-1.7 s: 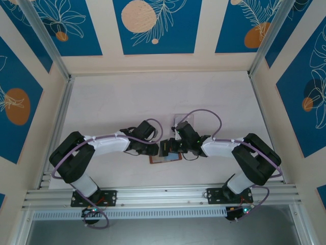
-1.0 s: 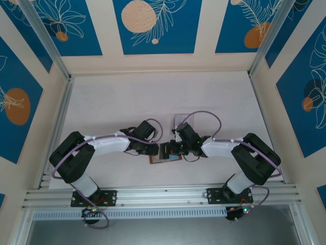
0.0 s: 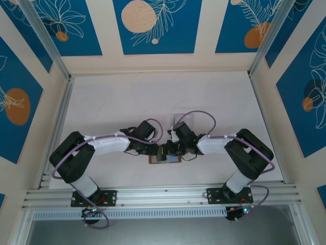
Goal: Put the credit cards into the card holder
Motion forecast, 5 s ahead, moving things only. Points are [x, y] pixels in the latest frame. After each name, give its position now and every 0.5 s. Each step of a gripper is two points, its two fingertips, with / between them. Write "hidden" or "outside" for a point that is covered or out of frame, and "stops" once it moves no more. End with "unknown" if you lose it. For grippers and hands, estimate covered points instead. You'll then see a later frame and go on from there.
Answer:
brown leather card holder: [165, 154] [165, 154] [165, 154] [165, 154] [165, 154] [166, 154] [169, 153] [169, 153] [170, 152] stops
robot's left gripper: [153, 152]/[156, 153] [153, 152]/[157, 152] [151, 152]/[153, 152] [149, 156]/[150, 156] [150, 156]/[151, 156] [151, 156]/[151, 156] [153, 155]/[154, 155] [153, 155]/[154, 155] [153, 155]/[154, 155] [156, 154]/[157, 154] [156, 154]/[157, 154]
robot's right gripper: [163, 153]/[163, 153] [165, 155]/[170, 156] [171, 152]/[172, 152] [169, 153]/[169, 153] [165, 154]/[165, 154] [163, 152]/[164, 152] [168, 144]/[172, 143] [171, 146]/[175, 145] [172, 146]/[172, 146] [160, 146]/[165, 145] [162, 137]/[168, 137]

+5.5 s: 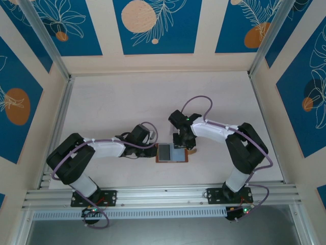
robot's left gripper: [156, 154]/[157, 154] [157, 154]/[157, 154] [158, 154]/[158, 154] [159, 153]/[159, 153] [159, 153]/[159, 153] [146, 156]/[150, 156] [151, 148]/[158, 149] [153, 154]/[159, 155] stops
robot's right gripper: [178, 147]/[184, 147] [179, 145]/[181, 145] [181, 144]/[181, 144] [168, 145]/[172, 145] [166, 149]/[171, 149] [170, 145]/[175, 144] [180, 137]/[185, 137] [188, 122]/[194, 123] [178, 119]/[183, 119] [177, 124]/[181, 124] [181, 123]/[184, 123]

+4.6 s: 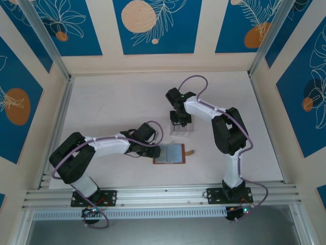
silver credit card with black stripe: [177, 124] [180, 124] [183, 124] [185, 123] [186, 123] [186, 123] [186, 123] [184, 122] [182, 122] [179, 121] [174, 141]
clear plastic card stand: [182, 125] [185, 125] [188, 125] [190, 124] stops
robot's right gripper: [177, 124]/[181, 123] [182, 123]/[185, 122] [184, 122]/[187, 122] [185, 121]/[186, 121] [185, 117]/[186, 117] [186, 117]/[187, 117] [185, 122]/[185, 122] [181, 122]/[184, 122] [185, 122]/[185, 122] [182, 117]/[183, 117] [176, 139]/[176, 139]

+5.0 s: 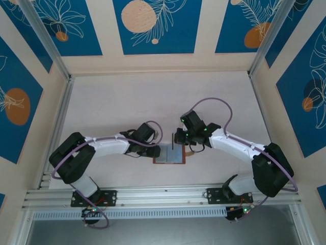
silver credit card with black stripe: [174, 141] [167, 142] [171, 147] [171, 147] [170, 149] [170, 152] [169, 153] [167, 153] stops
robot's right gripper: [176, 139]/[176, 139] [169, 140]/[170, 140] [173, 145]/[173, 145] [173, 145]/[173, 145] [172, 147]/[173, 147] [174, 152]/[175, 152] [171, 153]/[171, 153] [167, 152]/[168, 153] [166, 153]/[171, 153] [172, 154]/[173, 154] [171, 155]/[171, 154]

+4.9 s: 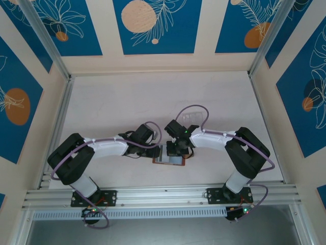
brown leather card holder: [169, 155] [169, 155] [168, 155] [168, 155] [168, 155] [168, 155] [167, 153] [162, 151] [156, 150] stops
robot's left gripper: [154, 154]/[159, 155] [154, 154]/[158, 155] [153, 154]/[159, 154] [152, 154]/[159, 155] [152, 154]/[159, 155] [152, 154]/[158, 155] [153, 154]/[158, 155] [152, 154]/[160, 154] [132, 161]/[142, 160] [123, 161]/[133, 160] [127, 149]/[137, 149]
robot's right gripper: [171, 154]/[171, 154] [168, 154]/[172, 154] [167, 154]/[170, 155] [164, 155]/[170, 155] [166, 143]/[174, 143] [186, 155]/[195, 155] [186, 151]/[187, 151] [167, 143]/[167, 143] [146, 146]/[149, 146] [147, 137]/[155, 137] [161, 149]/[163, 149]

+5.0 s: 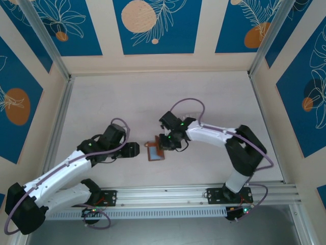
brown leather card holder: [156, 149] [155, 149] [155, 149] [155, 147] [155, 146] [158, 147] [162, 150] [166, 152] [163, 153] [159, 155] [156, 156]
robot's left gripper: [127, 150]/[137, 149] [138, 147]/[144, 147] [141, 149]/[145, 149] [142, 148]/[145, 148] [145, 147]/[148, 147] [148, 145]/[151, 145] [136, 151]/[142, 150] [118, 147]/[125, 146] [120, 148]/[126, 147] [148, 143]/[151, 143] [152, 148]/[154, 148]
robot's right gripper: [161, 148]/[163, 148] [152, 150]/[157, 150] [153, 146]/[160, 146] [157, 145]/[166, 146] [156, 145]/[162, 146] [158, 140]/[158, 140] [176, 135]/[176, 135] [164, 149]/[165, 148] [160, 141]/[167, 140] [169, 146]/[175, 146] [168, 150]/[172, 150]

